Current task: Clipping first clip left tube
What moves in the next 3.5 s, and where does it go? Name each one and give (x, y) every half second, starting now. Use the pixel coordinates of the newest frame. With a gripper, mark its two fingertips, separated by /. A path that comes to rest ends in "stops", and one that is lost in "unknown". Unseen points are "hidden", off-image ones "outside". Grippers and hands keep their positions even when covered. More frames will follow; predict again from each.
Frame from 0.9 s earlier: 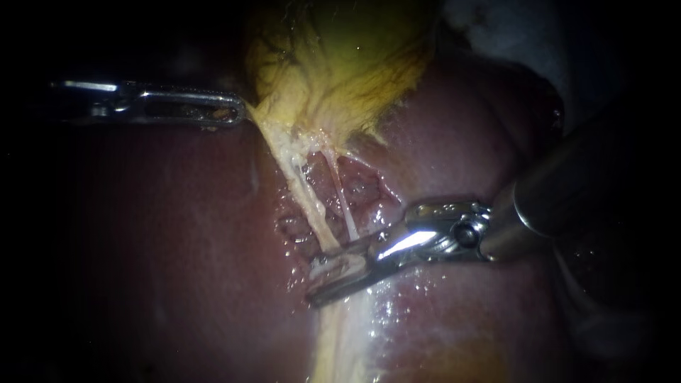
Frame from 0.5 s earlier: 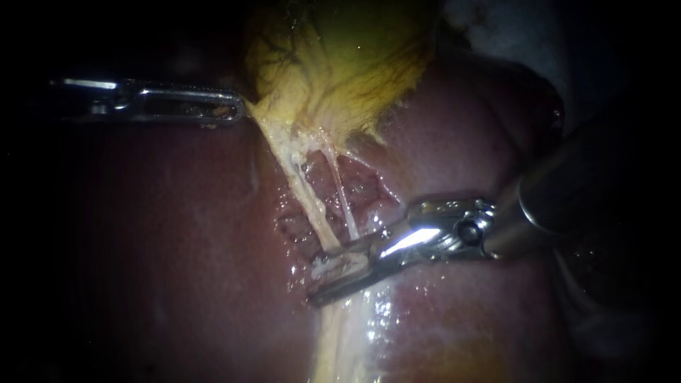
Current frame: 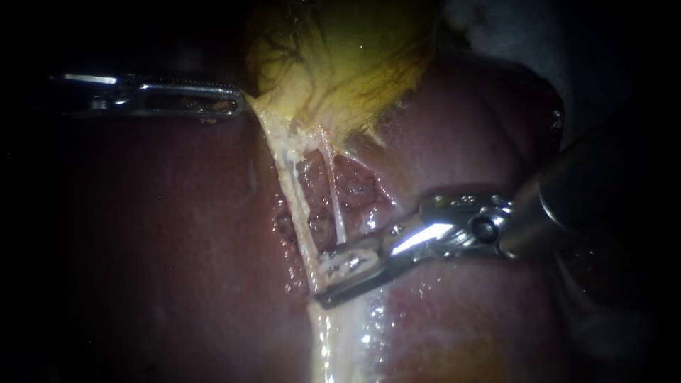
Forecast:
white surgical clip: (349, 265) (351, 258) (352, 251) (345, 244) (325, 261) (314, 286) stops
right gripper: (323, 257)/(321, 303) (324, 251)/(324, 294) (324, 243)/(326, 284) (317, 238)/(320, 277) (294, 255)/(301, 294) (281, 277)/(290, 321) (273, 287)/(277, 314) (272, 290)/(275, 309)

